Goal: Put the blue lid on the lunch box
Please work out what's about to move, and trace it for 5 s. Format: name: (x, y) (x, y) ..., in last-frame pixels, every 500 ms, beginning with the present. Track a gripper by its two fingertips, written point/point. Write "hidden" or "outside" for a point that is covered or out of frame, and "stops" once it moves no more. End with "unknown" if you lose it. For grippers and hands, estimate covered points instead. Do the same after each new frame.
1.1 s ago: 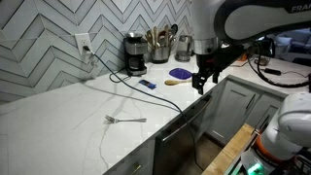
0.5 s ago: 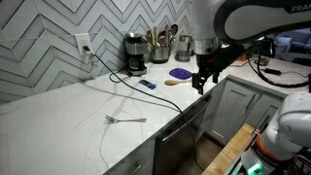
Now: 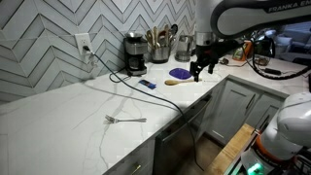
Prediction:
blue-purple plastic lid: (181, 73) (181, 73) (181, 73) (181, 73) (181, 73) (181, 73) (181, 73) (181, 73) (181, 73) (182, 72) (188, 62)
gripper: (210, 73)/(197, 81) (201, 69)/(191, 73) (199, 71)/(191, 75) (198, 71)/(190, 75) (194, 69)/(186, 73) (186, 69)/(179, 72) (182, 72)/(176, 75) (178, 75)/(174, 77) (175, 76)/(174, 77) (175, 74)/(174, 74) (181, 62)/(180, 62)

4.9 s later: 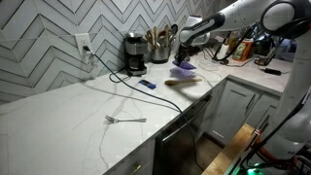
blue-purple plastic lid: (184, 65) (198, 55) (211, 54) (218, 58) (217, 58) (216, 59) (214, 60) (212, 61) stops
gripper: (178, 65)/(178, 66) (190, 55)/(190, 55) (203, 54)/(203, 54) (209, 58)/(209, 58) (209, 57)/(208, 58) (207, 58)/(206, 59) (205, 60)/(205, 60) (204, 62)/(204, 62) (203, 63)/(203, 63) stops

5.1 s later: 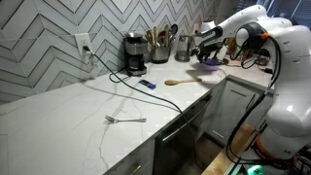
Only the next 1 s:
gripper: (205, 61)/(201, 63) (209, 57)/(200, 60) (208, 50)/(199, 52)

